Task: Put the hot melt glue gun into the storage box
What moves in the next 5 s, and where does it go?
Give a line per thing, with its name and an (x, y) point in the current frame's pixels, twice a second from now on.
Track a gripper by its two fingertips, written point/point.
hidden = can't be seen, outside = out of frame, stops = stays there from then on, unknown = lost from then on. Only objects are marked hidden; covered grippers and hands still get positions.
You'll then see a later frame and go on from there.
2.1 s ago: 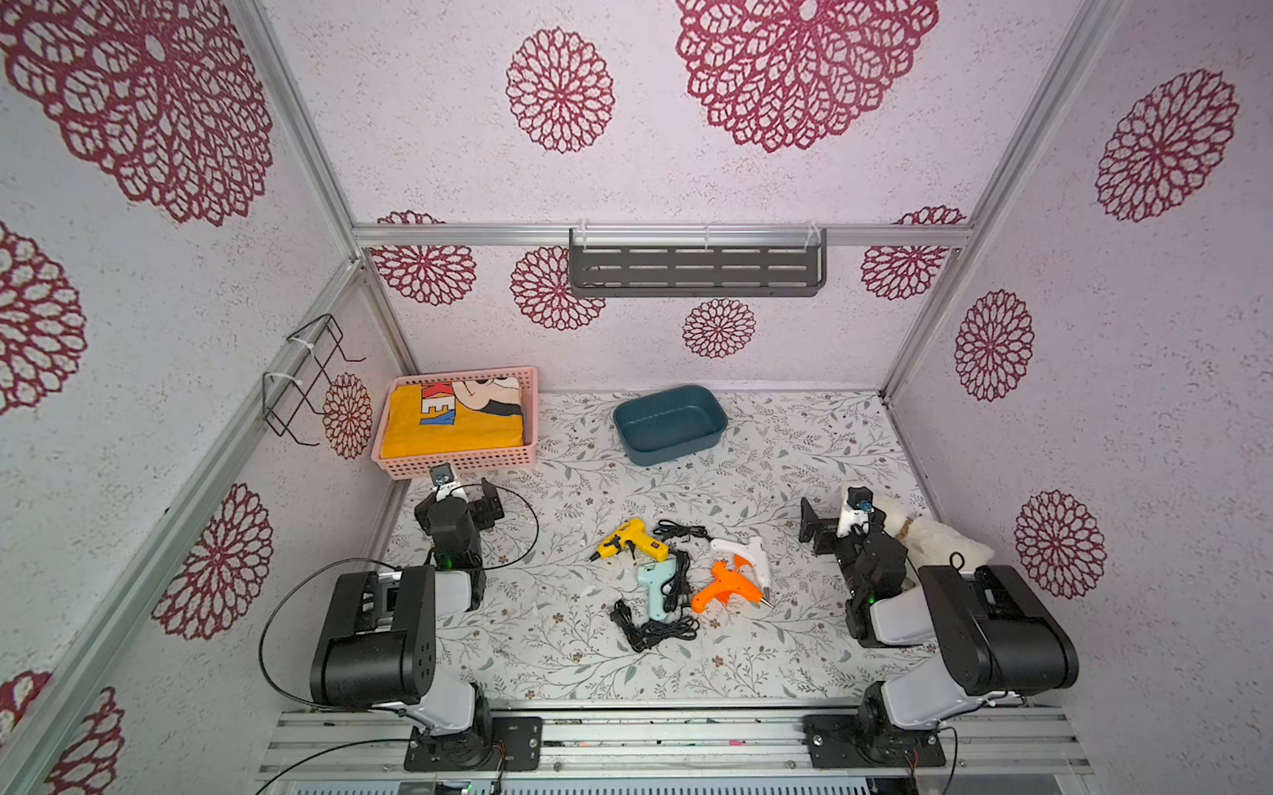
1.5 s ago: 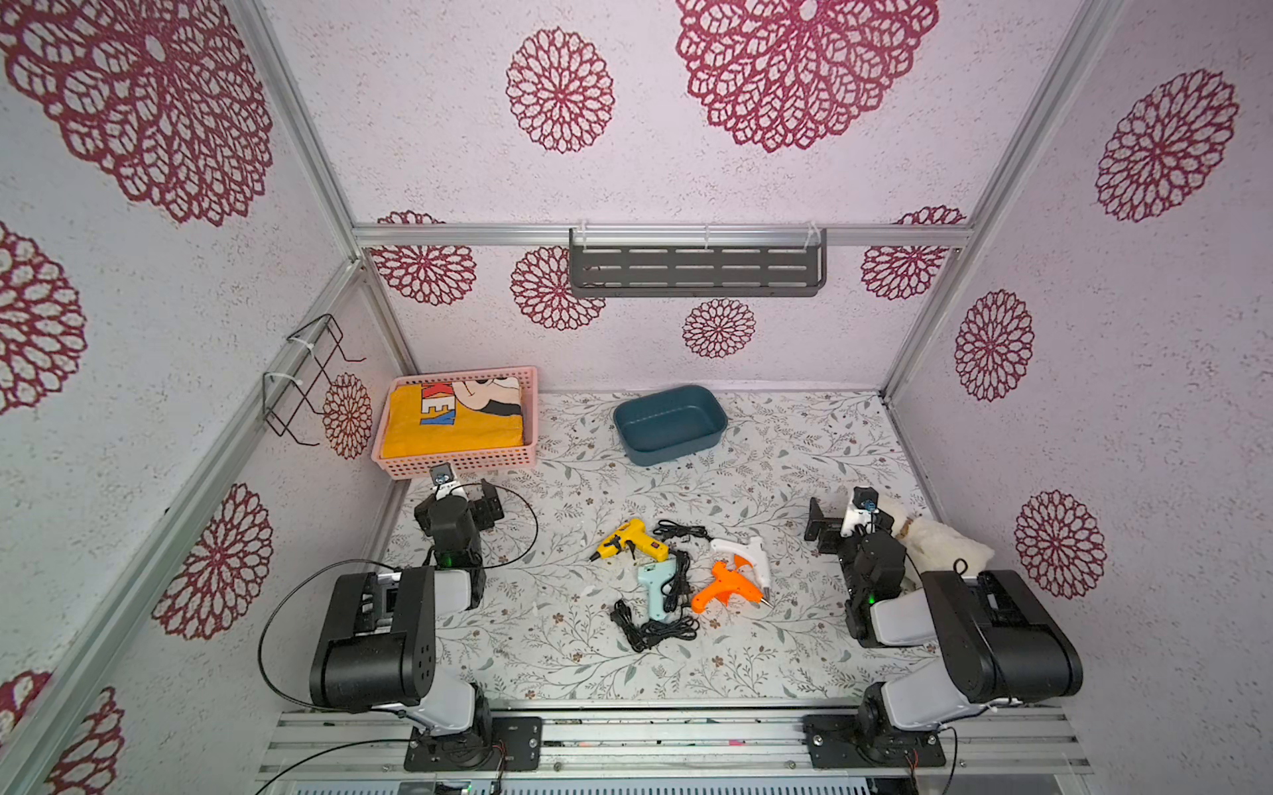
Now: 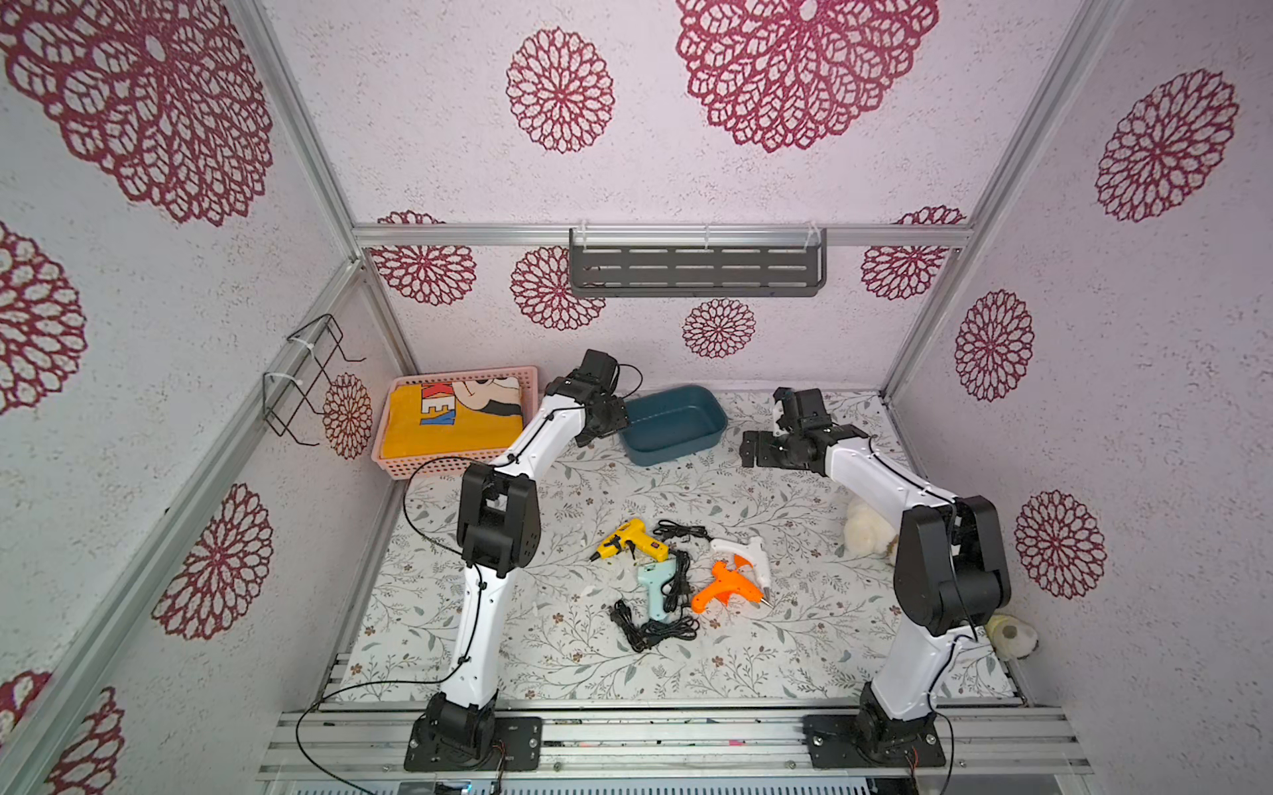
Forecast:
teal storage box: (670, 423) (670, 424) (669, 430) (660, 454) (656, 470) stops
robot's left gripper: (593, 435)/(624, 423) (603, 445)/(630, 433) (617, 446)/(625, 443) (604, 466)/(607, 466) (593, 492)/(598, 491) (604, 471)/(609, 471) (581, 493)/(615, 491) (587, 518)/(622, 522) (593, 536)/(630, 546) (596, 536)/(629, 550) (606, 545)/(625, 553)
robot's right gripper: (741, 451)/(785, 453) (750, 456)/(794, 460) (763, 464)/(805, 471) (760, 467)/(802, 475) (759, 489)/(801, 498) stops

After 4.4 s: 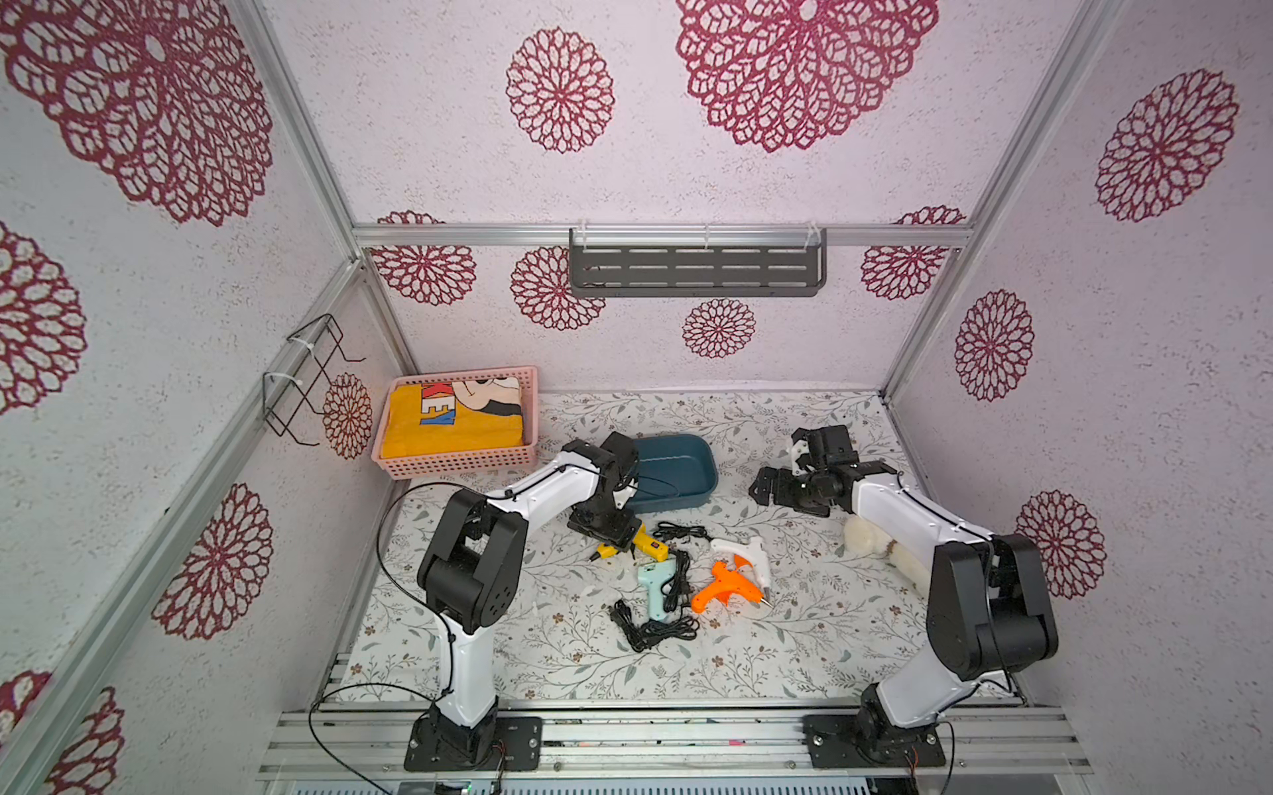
yellow glue gun: (631, 541) (633, 542) (637, 541) (651, 487) (645, 448) (631, 452) (631, 470) (631, 482) stops
robot's left gripper: (594, 536)/(628, 551) (602, 543)/(626, 554) (607, 559)/(625, 567) (618, 493)/(638, 500) (614, 453)/(633, 453) (601, 481)/(621, 478) (607, 483)/(625, 480) (602, 494)/(626, 490) (591, 464)/(630, 458) (574, 491)/(614, 490) (584, 494)/(622, 493)
robot's right gripper: (750, 492)/(792, 501) (749, 490)/(791, 499) (748, 490)/(790, 499) (748, 490)/(789, 498) (747, 480)/(788, 488) (747, 480)/(788, 488) (747, 480)/(788, 488) (748, 484)/(790, 493) (748, 504)/(791, 513) (754, 560)/(787, 565) (747, 563)/(779, 567)

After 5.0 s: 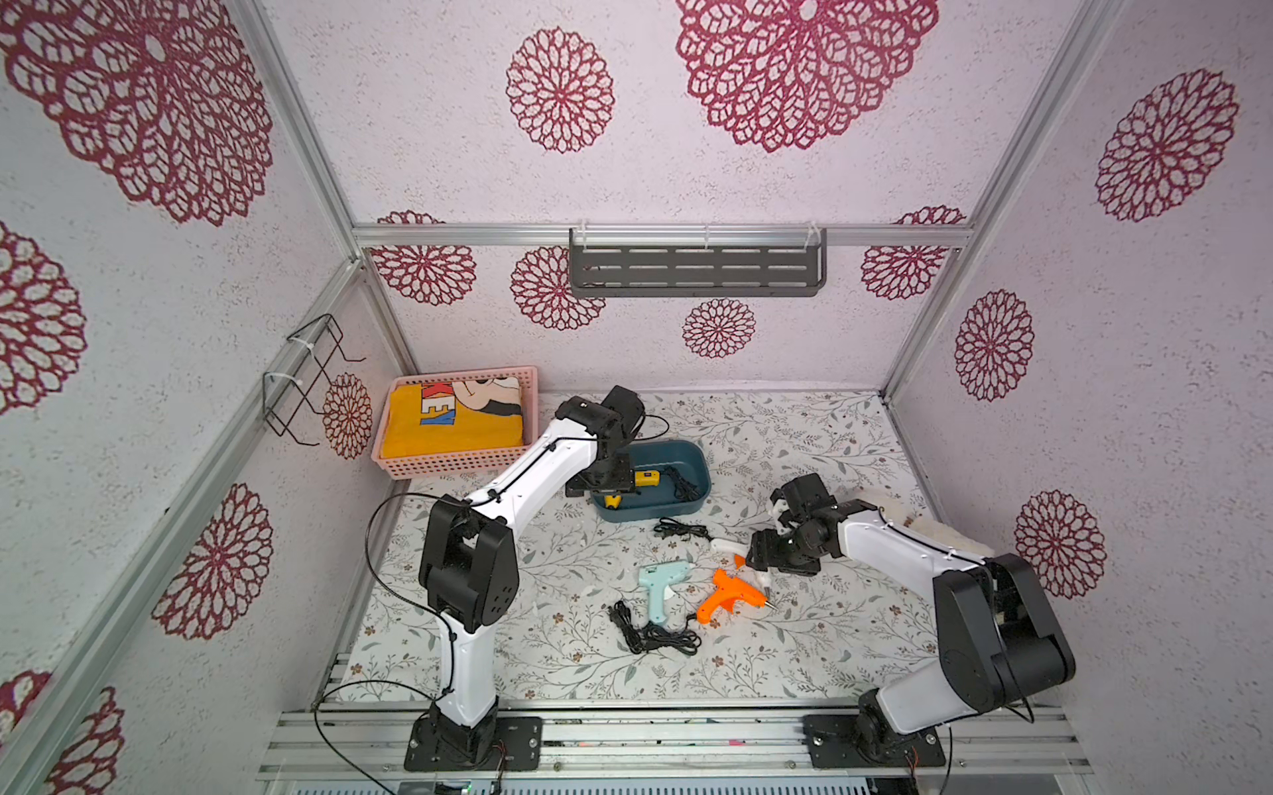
mint green glue gun: (662, 586) (662, 586) (662, 586) (662, 586) (662, 586) (662, 587) (661, 592) (656, 584) (648, 551) (636, 535) (640, 474)
robot's left gripper: (584, 494)/(622, 493) (618, 550)/(658, 556) (648, 556)/(683, 578) (652, 554)/(680, 584) (666, 550)/(690, 580) (666, 561)/(687, 588) (666, 570)/(680, 591) (658, 552)/(674, 569) (640, 517)/(660, 531) (615, 518)/(637, 531) (599, 445)/(621, 438)
robot's right gripper: (747, 563)/(779, 567) (745, 553)/(779, 556) (750, 553)/(787, 554) (754, 561)/(791, 563) (754, 561)/(791, 563) (754, 568)/(793, 569) (756, 575)/(794, 577) (749, 546)/(787, 548) (744, 530)/(781, 531) stops

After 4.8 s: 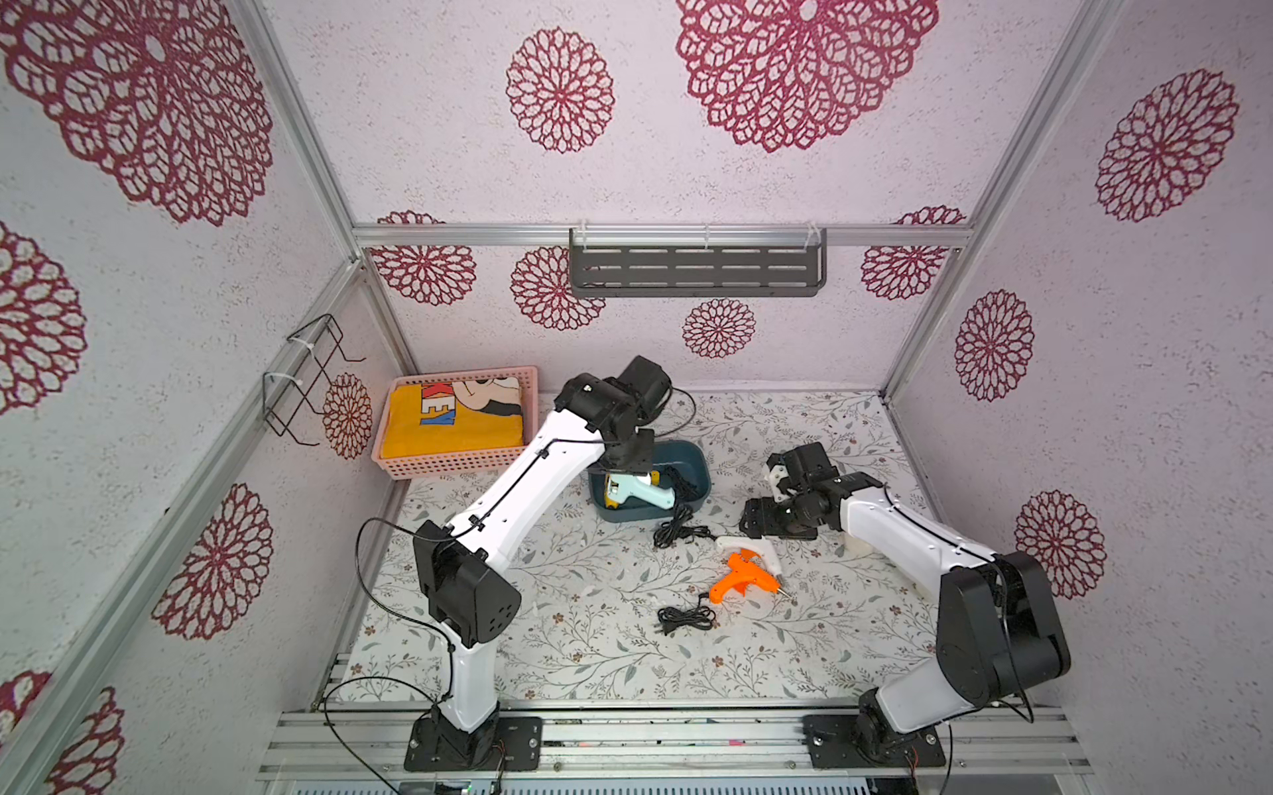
mint green glue gun: (639, 487) (644, 447) (644, 461) (643, 475) stops
robot's left gripper: (611, 463)/(635, 465) (615, 442)/(633, 431) (619, 459)/(635, 447) (615, 474)/(632, 464) (615, 485)/(632, 475) (608, 483)/(629, 472) (600, 484)/(629, 471) (601, 464)/(636, 458) (649, 516)/(683, 528) (688, 532)/(718, 550) (639, 517)/(673, 532)
robot's right gripper: (741, 527)/(777, 529) (742, 525)/(778, 527) (743, 524)/(779, 527) (742, 521)/(779, 524) (741, 518)/(778, 522) (741, 520)/(778, 524) (739, 515)/(777, 519) (743, 519)/(782, 523) (764, 536)/(801, 548) (774, 539)/(811, 553) (754, 561)/(788, 568)

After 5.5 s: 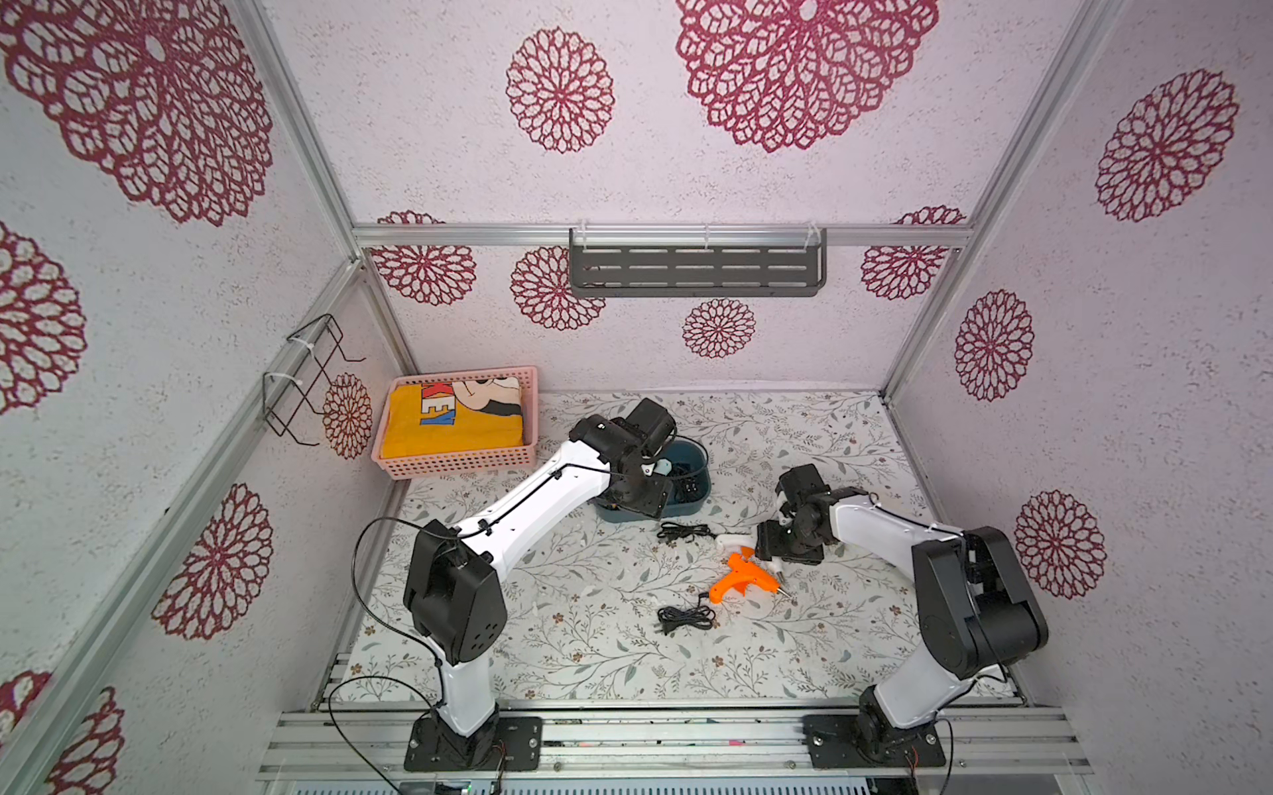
white glue gun: (752, 549) (751, 537) (750, 526) (736, 515) (720, 508) (729, 477) (743, 481) stops
robot's left gripper: (622, 499)/(658, 510) (620, 489)/(656, 498) (616, 484)/(651, 491) (637, 468)/(672, 470) (664, 466)/(695, 462) (642, 443)/(676, 432) (658, 443)/(686, 426) (640, 444)/(669, 428) (624, 451)/(653, 436) (616, 457)/(646, 441) (602, 456)/(632, 440)
robot's right gripper: (758, 554)/(789, 557) (758, 548)/(774, 549) (763, 552)/(778, 552) (756, 525)/(770, 521) (735, 520)/(748, 515) (758, 477)/(769, 484) (735, 458)/(738, 462) (732, 475)/(758, 472) (724, 486)/(744, 459) (719, 484)/(733, 456) (723, 468)/(730, 457)

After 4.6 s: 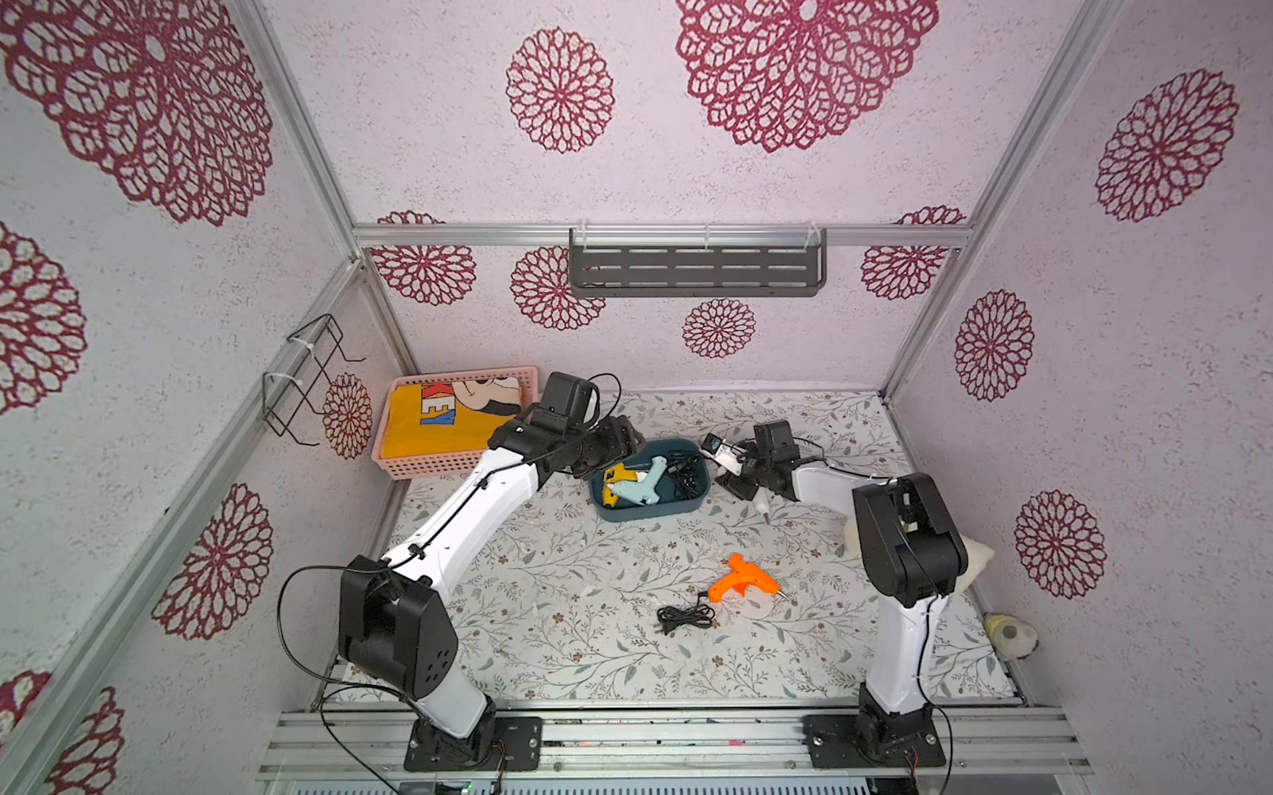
white glue gun: (752, 489) (746, 485) (734, 407) (688, 429) (642, 451) (642, 469) (639, 479) (636, 487) stops
robot's left gripper: (614, 458)/(644, 442) (602, 455)/(631, 439) (594, 453)/(624, 437) (567, 458)/(597, 440) (561, 461)/(592, 442) (562, 463)/(593, 444) (561, 463)/(592, 444) (562, 463)/(592, 445) (562, 457)/(593, 439) (579, 461)/(612, 449) (594, 482)/(628, 474)
robot's right gripper: (719, 480)/(731, 459) (727, 463)/(735, 452) (733, 382)/(746, 386) (648, 440)/(657, 451) (652, 445)/(661, 457) (660, 462)/(669, 474) (662, 476)/(670, 487) (657, 468)/(669, 485) (658, 438)/(676, 459) (703, 426)/(730, 439) (736, 541)/(766, 552)

